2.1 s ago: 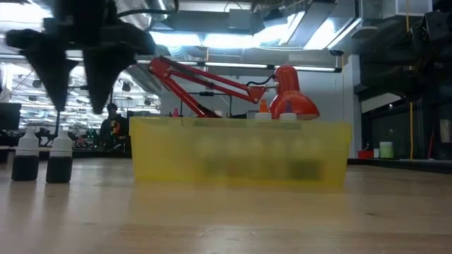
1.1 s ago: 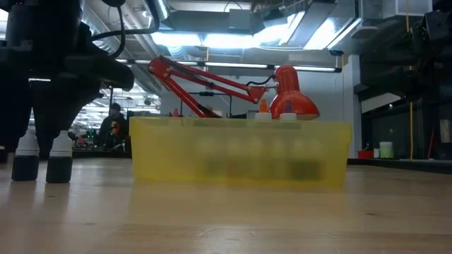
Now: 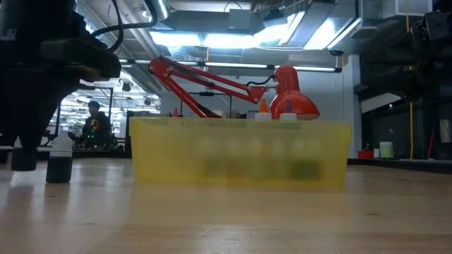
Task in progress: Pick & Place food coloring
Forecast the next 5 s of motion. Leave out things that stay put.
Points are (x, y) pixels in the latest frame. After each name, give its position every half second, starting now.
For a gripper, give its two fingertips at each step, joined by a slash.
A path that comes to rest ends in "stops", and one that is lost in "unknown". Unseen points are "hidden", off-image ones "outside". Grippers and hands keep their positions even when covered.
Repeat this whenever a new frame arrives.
small dark dropper bottle with white cap: (25, 144) (56, 124) (78, 101) (134, 71) (185, 92) (187, 131) (191, 146) (194, 155) stops
robot's left gripper: (22, 145)/(31, 146) (57, 124)/(57, 125) (75, 102)/(71, 101) (128, 72)/(126, 70) (183, 94)/(183, 93) (186, 134)/(186, 134) (188, 147)/(188, 148) (190, 154)/(190, 156) (190, 153)/(191, 156) (193, 132)/(197, 134) (147, 105)/(154, 101)

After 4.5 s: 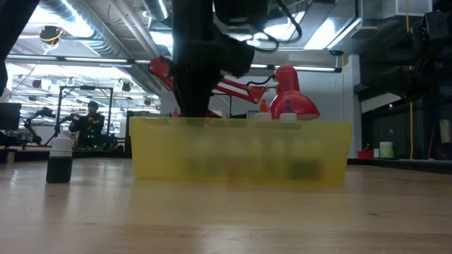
small dark dropper bottle with white cap: (60, 156) (60, 156) (60, 156) (60, 156) (60, 156) (60, 156) (56, 136) (116, 79) (162, 85) (176, 128) (179, 150)
robot's left gripper: (193, 132)/(197, 134) (147, 105)/(154, 101) (76, 101)/(79, 92) (65, 111)/(58, 100) (70, 152)/(55, 156) (65, 154)/(56, 155) (57, 147)/(53, 147) (115, 62)/(114, 59) (167, 86)/(167, 84) (175, 136)/(177, 136) (175, 146)/(177, 147)

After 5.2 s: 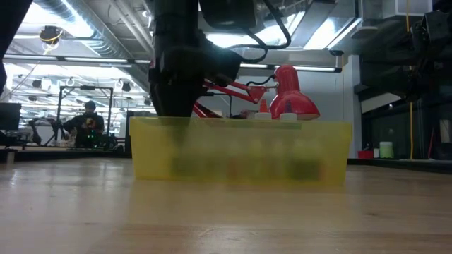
pink food coloring bottle: hidden (175, 138) (175, 138) (175, 138) (175, 138) (175, 138) (175, 138) (175, 138) (175, 135) (168, 115) (148, 80)
robot's left gripper: (175, 145)/(178, 147) (186, 106)/(196, 104) (155, 98)/(173, 99) (164, 112)/(184, 114) (165, 121)/(184, 123) (171, 130)/(190, 131) (178, 128)/(197, 128) (179, 129)/(190, 129) (181, 128)/(189, 127) (170, 101)/(178, 100) (146, 74)/(153, 72)

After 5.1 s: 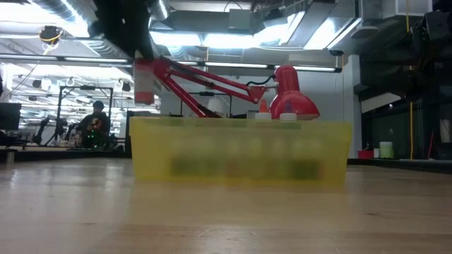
pink food coloring bottle: (144, 73) (175, 56) (212, 98) (231, 129) (232, 136) stops
robot's left gripper: (146, 63)/(153, 61) (176, 45)/(184, 42) (222, 90)/(233, 87) (231, 122)/(242, 121) (226, 111)/(242, 109) (219, 57)/(240, 42) (213, 37)/(228, 23) (222, 73)/(235, 67) (222, 111)/(233, 109) (225, 129)/(235, 129) (226, 134)/(236, 135)

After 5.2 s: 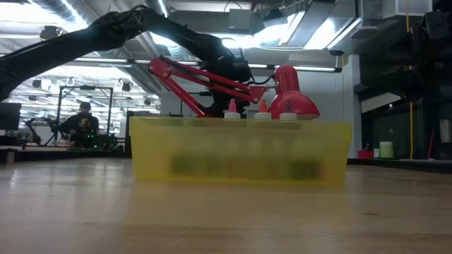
yellow-capped food coloring bottle: hidden hidden hidden hidden (220, 109) (222, 52) (219, 63) (217, 74) (208, 93) (206, 117) (204, 132)
robot's left gripper: (226, 135)/(236, 136) (227, 135)/(235, 136) (227, 135)/(231, 136) (222, 132)/(226, 132) (220, 101)/(224, 101) (220, 43)/(224, 40) outside (217, 35)/(222, 28) (210, 83)/(217, 80) (208, 106)/(215, 103) (205, 122)/(212, 121)

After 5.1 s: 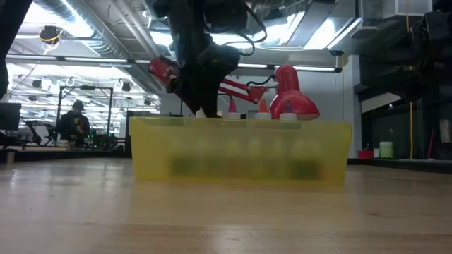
robot's left gripper: (205, 124)/(211, 122) (204, 123)/(213, 120) (203, 95)/(218, 87) (135, 106)/(149, 98) (102, 114)/(121, 110) (104, 115)/(124, 113) (149, 104)/(162, 104) (170, 115)/(177, 116) (171, 117)/(178, 117) (178, 122)/(186, 122) (179, 132)/(186, 132)

